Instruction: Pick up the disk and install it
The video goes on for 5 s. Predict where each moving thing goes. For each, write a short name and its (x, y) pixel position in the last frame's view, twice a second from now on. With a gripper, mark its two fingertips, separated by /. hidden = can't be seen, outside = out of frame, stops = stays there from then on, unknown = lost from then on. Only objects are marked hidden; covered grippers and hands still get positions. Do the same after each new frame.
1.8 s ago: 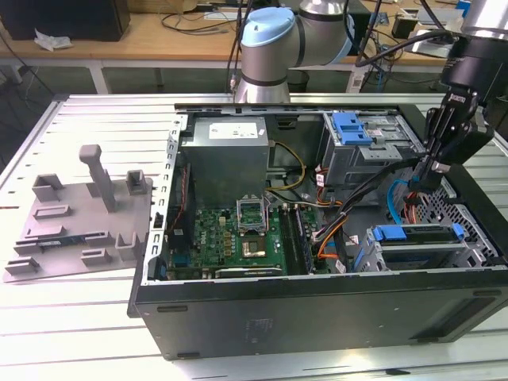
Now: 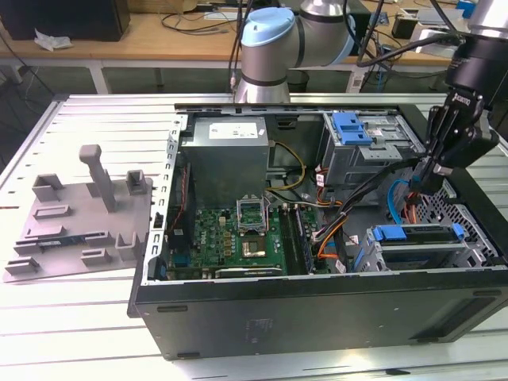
black power connector with colored wires: (421, 190) (421, 190) (422, 190) (424, 192) (426, 195) (427, 197) stops
gripper: (428, 186)/(430, 189) (428, 186)/(430, 189) (427, 184)/(429, 187) (430, 187)/(432, 190) (433, 194)/(435, 197) (433, 195)/(435, 199) (433, 196)/(435, 199) (434, 199)/(436, 202) stops

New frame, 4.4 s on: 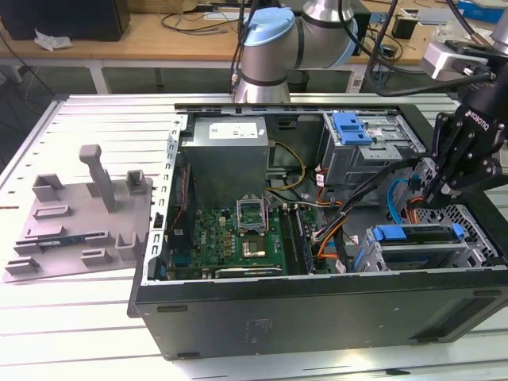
black power connector with colored wires: (429, 200) (429, 200) (429, 199) (429, 199) (430, 200) (431, 201) (432, 203) (434, 208) (435, 210) stops
gripper: (434, 200)/(436, 204) (434, 202)/(436, 205) (434, 200)/(437, 204) (435, 199)/(437, 203) (437, 199)/(439, 203) (434, 201)/(437, 205) (435, 204)/(438, 208) (439, 210)/(441, 214) (438, 210)/(441, 214) (440, 212)/(442, 216) (440, 213)/(443, 218)

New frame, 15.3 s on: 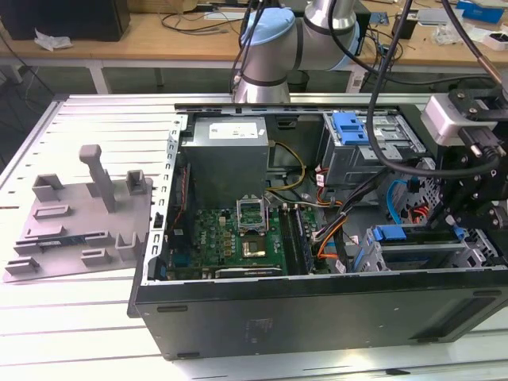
gripper: (438, 223)/(440, 227) (437, 223)/(439, 228) (436, 224)/(439, 229) (436, 224)/(438, 229) (436, 225)/(438, 229) (435, 219)/(441, 231) (438, 213)/(445, 227) (442, 207)/(449, 221) (439, 198)/(446, 211) (434, 185)/(441, 197) (432, 181)/(439, 192)

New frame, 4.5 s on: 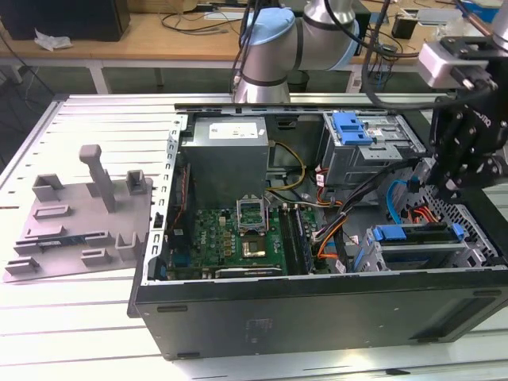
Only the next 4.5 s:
gripper: (434, 185)/(441, 197) (432, 181)/(439, 192) (432, 180)/(439, 192) (432, 180)/(439, 192) (432, 180)/(439, 192) (432, 180)/(439, 192) (431, 180)/(439, 191) (431, 179)/(439, 189) stops

